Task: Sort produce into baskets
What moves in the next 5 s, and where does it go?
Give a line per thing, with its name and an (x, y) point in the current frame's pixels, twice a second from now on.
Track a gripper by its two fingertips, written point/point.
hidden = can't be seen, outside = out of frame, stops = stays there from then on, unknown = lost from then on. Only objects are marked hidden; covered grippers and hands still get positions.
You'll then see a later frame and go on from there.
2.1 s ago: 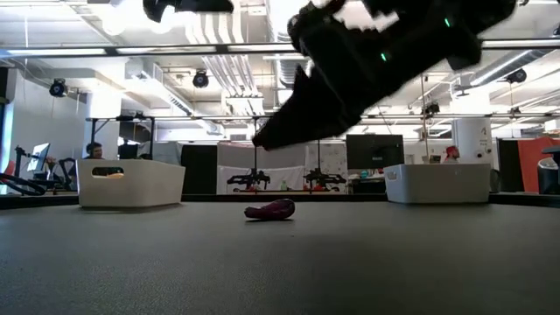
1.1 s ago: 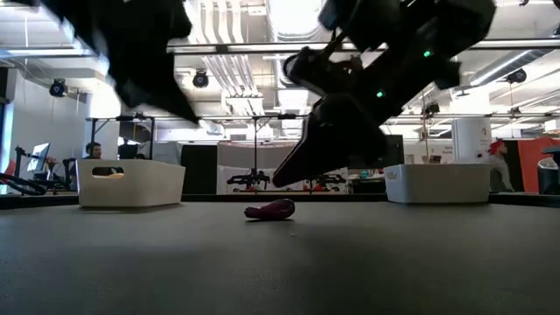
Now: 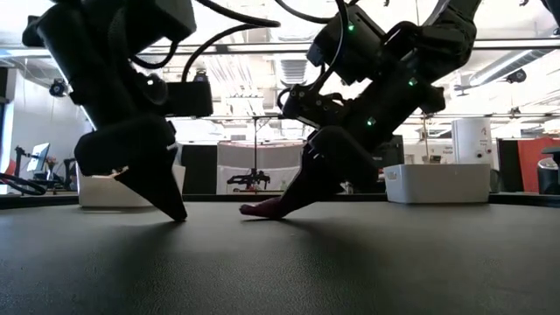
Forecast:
purple eggplant: (267, 208) (340, 169) (384, 146) hidden hidden hidden hidden hidden hidden hidden hidden
left gripper: (180, 219)/(185, 216) (198, 219)/(202, 216) (194, 204)/(198, 201) (159, 166)/(162, 165) (124, 129)/(127, 129) (111, 106)/(114, 107) (117, 83)/(120, 85) (112, 56)/(114, 59) (118, 71)/(120, 74) (119, 83)/(121, 85) (120, 88)/(121, 92)
right gripper: (273, 217)/(272, 210) (344, 172)/(339, 167) (390, 146)/(383, 143) (399, 149)/(390, 147) (408, 151)/(397, 151) (400, 138)/(391, 136) (394, 116)/(391, 110) (425, 97)/(422, 94) (439, 70)/(437, 68) stops

